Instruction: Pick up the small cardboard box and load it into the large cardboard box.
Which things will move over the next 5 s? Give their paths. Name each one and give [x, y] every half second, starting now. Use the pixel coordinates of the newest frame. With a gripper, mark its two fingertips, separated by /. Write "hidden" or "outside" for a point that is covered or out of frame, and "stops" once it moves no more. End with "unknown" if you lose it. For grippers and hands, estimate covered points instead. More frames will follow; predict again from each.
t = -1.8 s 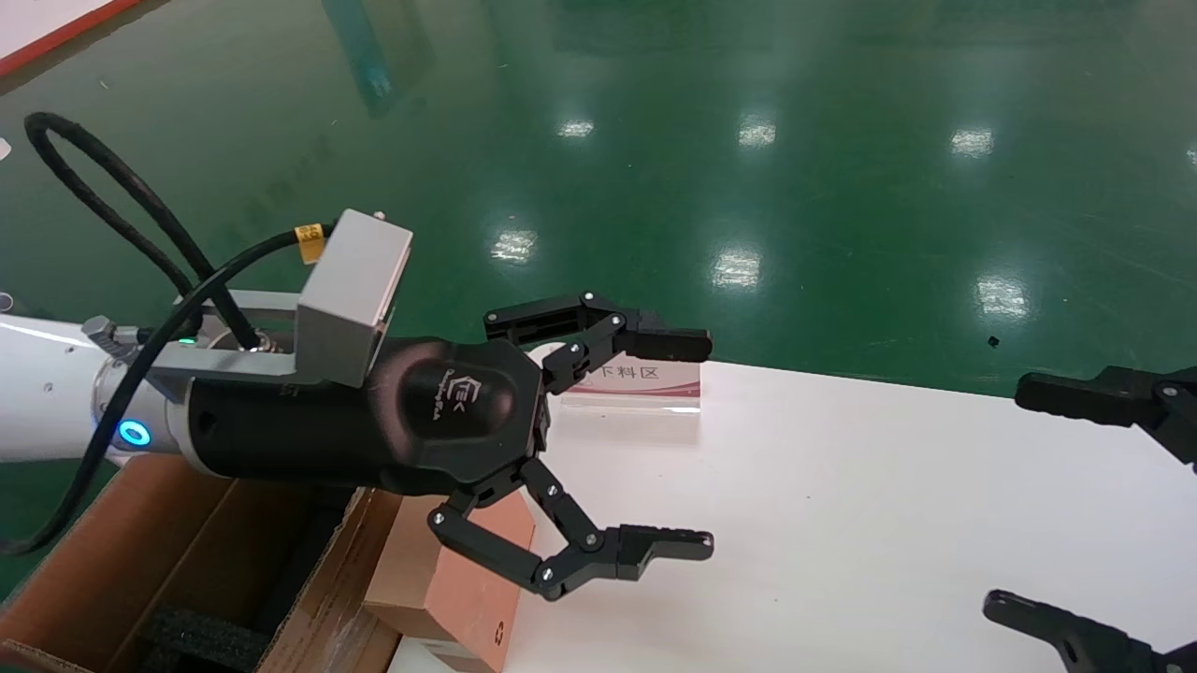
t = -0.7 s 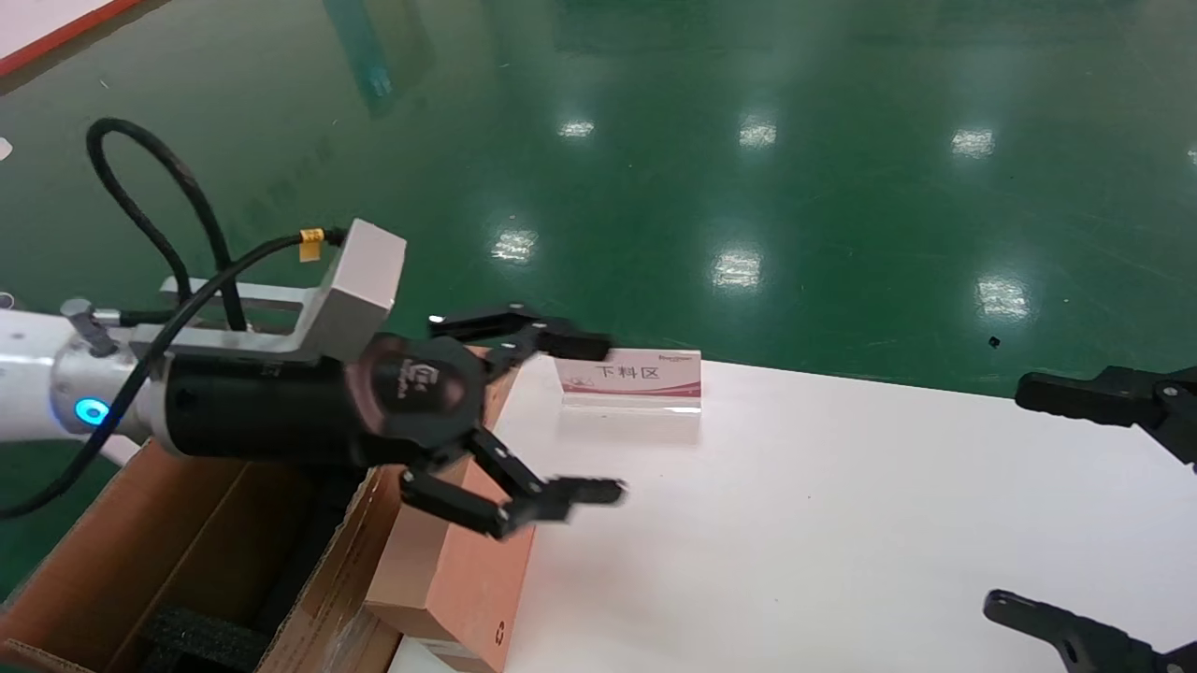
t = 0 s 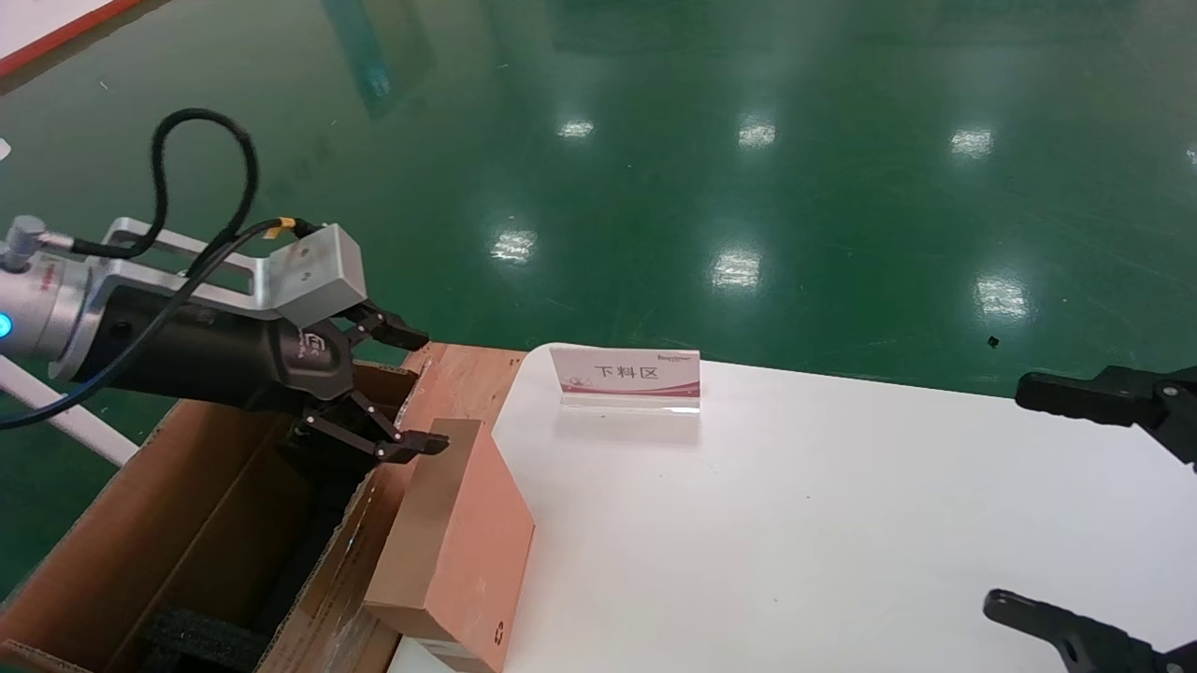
robot's left gripper: [456, 445]/[449, 355] [475, 471]/[463, 388] [448, 517]/[437, 434] [411, 552]/[394, 471] [435, 534]/[411, 458] [447, 556]/[424, 478] [448, 569]/[425, 492] [451, 575]/[426, 498] [456, 573]/[431, 499] stops

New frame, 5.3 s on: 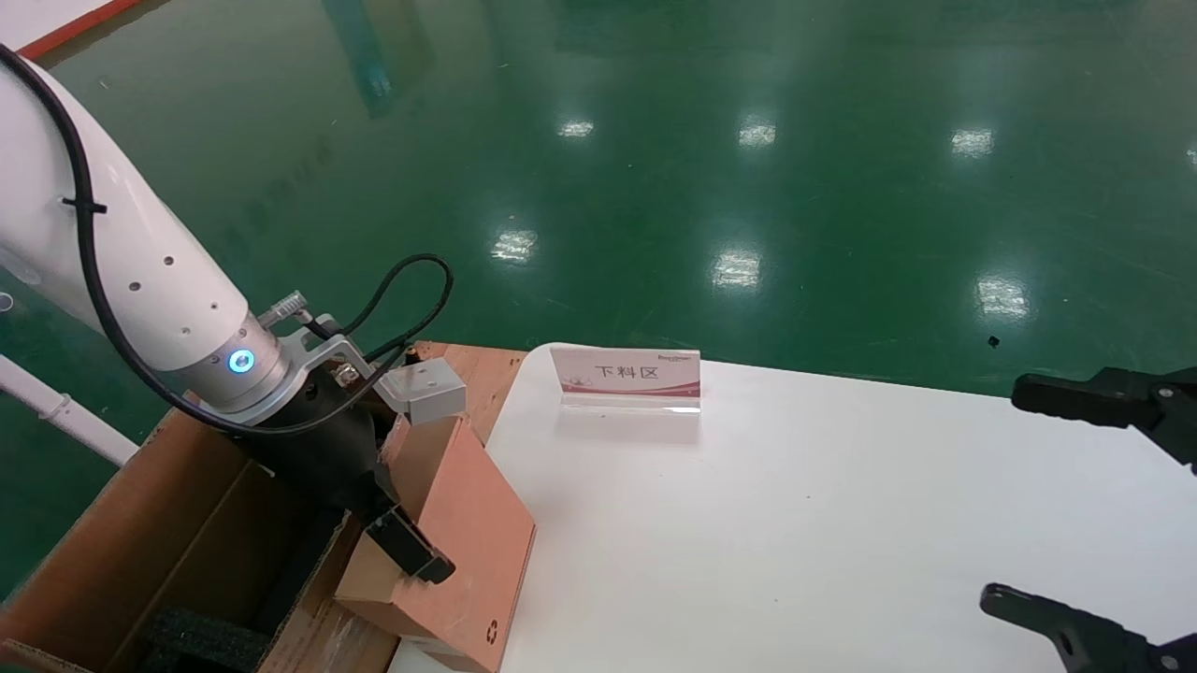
small cardboard box: [440, 544] [434, 550] [409, 477] [371, 348] [303, 345] [215, 425] [163, 488] [163, 487] [163, 486] [168, 486] [179, 471]
robot's left gripper: [455, 575]/[432, 509] [455, 569]/[437, 519] [458, 516]/[448, 490] [411, 344]/[400, 323] [301, 295]/[287, 277] [226, 408]/[211, 393] [201, 471]/[184, 458] [194, 472]/[176, 460] [192, 469]/[174, 457] [195, 468]/[177, 456] [208, 453]/[191, 442]

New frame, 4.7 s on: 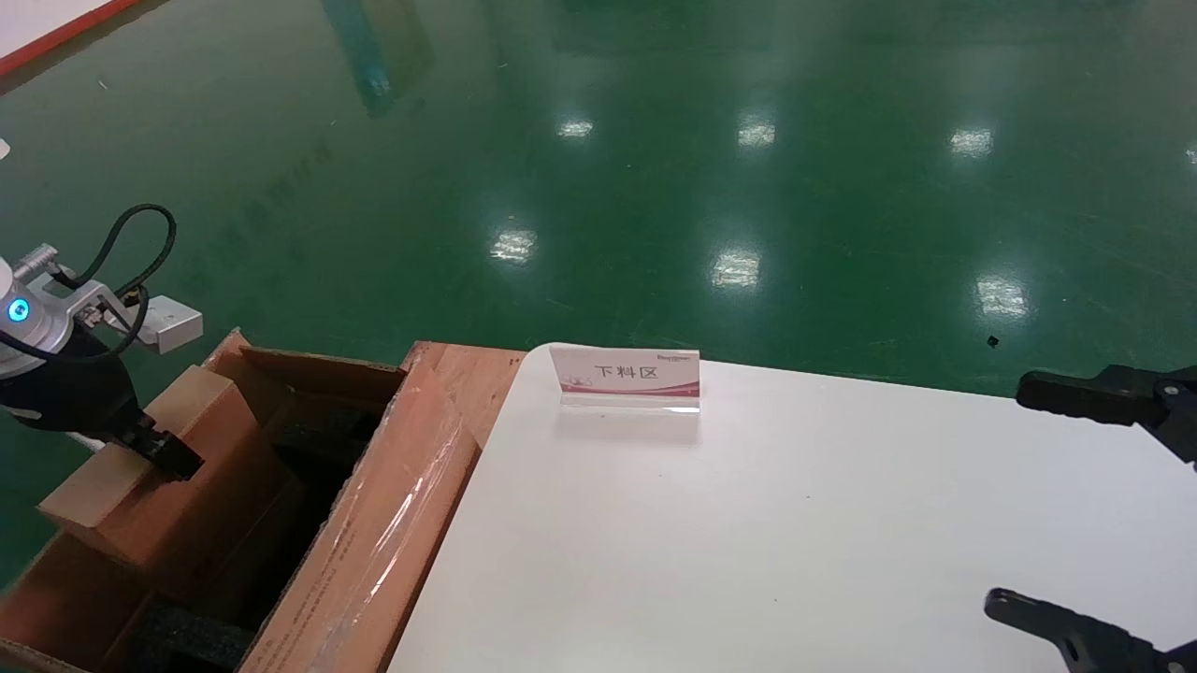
small cardboard box: [172, 486] [183, 462] [190, 492] [194, 506] [242, 539] [272, 563] stops
robot's left gripper: [201, 465]/[183, 453] [211, 452]/[195, 441] [213, 476]/[197, 467] [215, 483]/[199, 474] [219, 485]/[193, 469] [260, 459]/[219, 428] [382, 379]/[343, 331] [481, 391]/[450, 334] [611, 456]/[591, 380] [711, 515]/[700, 407] [745, 553]/[745, 396]

